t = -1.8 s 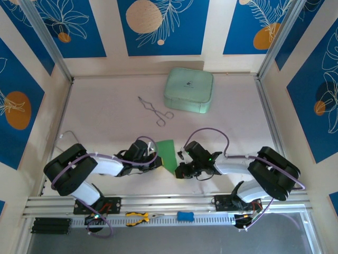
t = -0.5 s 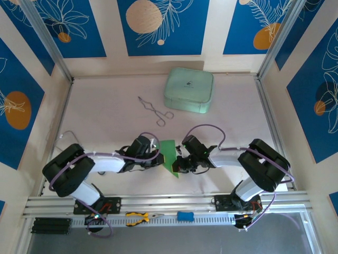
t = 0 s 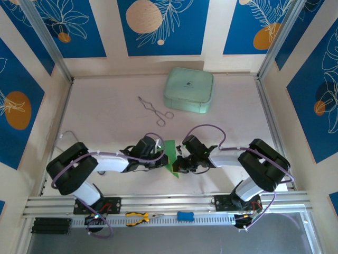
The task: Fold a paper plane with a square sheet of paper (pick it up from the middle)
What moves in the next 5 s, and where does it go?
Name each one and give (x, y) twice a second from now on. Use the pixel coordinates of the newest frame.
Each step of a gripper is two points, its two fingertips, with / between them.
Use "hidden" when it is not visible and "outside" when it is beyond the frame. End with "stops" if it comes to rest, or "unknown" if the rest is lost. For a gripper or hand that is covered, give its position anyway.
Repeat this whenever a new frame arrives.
robot's left gripper: (169, 162)/(169, 162) (166, 162)/(166, 162) (159, 156)/(159, 156) (155, 152)/(156, 152) (162, 160)/(162, 160) stops
robot's right gripper: (174, 170)/(174, 170) (174, 170)/(174, 170) (173, 169)/(174, 169) (173, 169)/(174, 169) (173, 169)/(174, 169) (166, 166)/(166, 166) (167, 167)/(167, 167) (166, 164)/(166, 164) (172, 168)/(172, 168) (166, 165)/(167, 165) (173, 172)/(174, 172)

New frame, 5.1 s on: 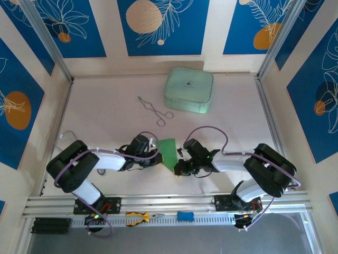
robot's left gripper: (162, 160)/(163, 160) (162, 160)/(162, 160) (162, 160)/(162, 160) (162, 160)/(162, 160) (162, 160)/(162, 160) (162, 160)/(162, 160) (161, 159)/(162, 159) (159, 159)/(159, 159) (152, 154)/(157, 152) stops
robot's right gripper: (175, 173)/(175, 173) (173, 169)/(173, 169) (177, 175)/(177, 175) (181, 175)/(182, 175) (175, 167)/(176, 167) (171, 167)/(172, 167) (176, 166)/(178, 166) (176, 161)/(182, 161) (173, 159)/(178, 159) (173, 159)/(177, 159) (173, 158)/(175, 158)

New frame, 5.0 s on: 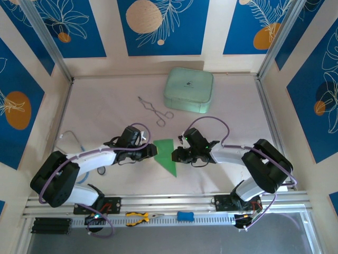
green folded paper: (165, 155) (166, 154) (167, 153) (167, 153) (165, 151) (164, 150) stops
robot's left gripper: (150, 155)/(156, 152) (151, 153)/(158, 149) (154, 154)/(161, 149) (159, 151)/(162, 149) (160, 148)/(160, 148) (158, 145)/(158, 145) stops
robot's right gripper: (173, 158)/(175, 158) (174, 155)/(175, 155) (176, 155)/(177, 155) (176, 154)/(177, 155) (178, 154)/(183, 155) (171, 158)/(178, 153) (167, 161)/(173, 154) stops

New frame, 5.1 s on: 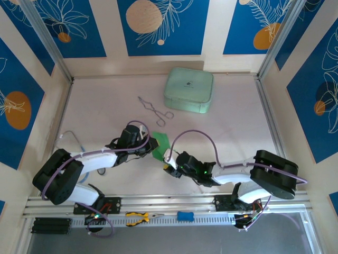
robot's left gripper: (159, 145)/(159, 144) (159, 145)/(159, 145) (159, 146)/(159, 146) (158, 146)/(159, 146) (159, 146)/(160, 146) (159, 147)/(160, 147) (159, 147)/(160, 147) (160, 147)/(160, 147) (159, 147)/(160, 147) (155, 149)/(161, 144) (151, 147)/(158, 142)

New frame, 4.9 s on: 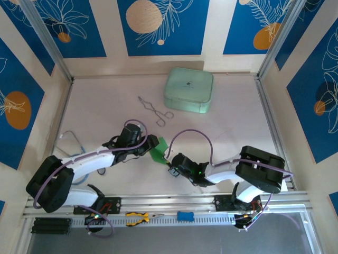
robot's left gripper: (152, 147)/(158, 142) (150, 146)/(157, 141) (150, 146)/(157, 141) (150, 146)/(157, 141) (150, 147)/(157, 142) (151, 146)/(156, 143) (151, 149)/(153, 148) (152, 150)/(154, 150) (154, 152)/(154, 152) stops

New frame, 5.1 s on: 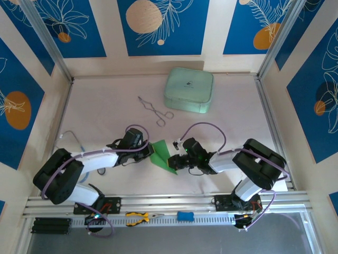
robot's left gripper: (153, 152)/(153, 151) (156, 155)/(156, 154) (156, 156)/(156, 156) (156, 156)/(156, 156) (156, 156)/(156, 156) (154, 156)/(155, 156) (158, 152)/(158, 152) (162, 151)/(162, 150) stops

